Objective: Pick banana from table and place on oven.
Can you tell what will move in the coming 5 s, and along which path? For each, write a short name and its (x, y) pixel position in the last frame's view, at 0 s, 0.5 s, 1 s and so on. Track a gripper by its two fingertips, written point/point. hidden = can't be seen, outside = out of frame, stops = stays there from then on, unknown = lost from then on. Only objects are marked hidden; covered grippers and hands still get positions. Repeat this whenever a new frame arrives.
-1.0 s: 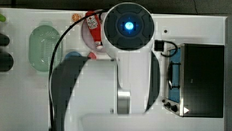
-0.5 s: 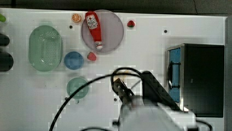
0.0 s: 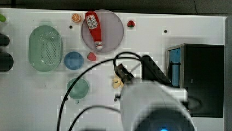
peeled yellow banana: (120, 79) (120, 79) (120, 80) (117, 80) (116, 81) (116, 81) (141, 82) (167, 83) (192, 84) hidden hidden
gripper: (140, 93)/(124, 72) (130, 81)/(119, 67) (128, 86)/(118, 74) (126, 85)/(117, 74) (125, 78)/(121, 73) (123, 80)/(119, 75) (128, 77)/(123, 70) (161, 78)/(155, 68) (208, 86)/(202, 78) (214, 96)/(207, 89) (218, 86)/(201, 75)

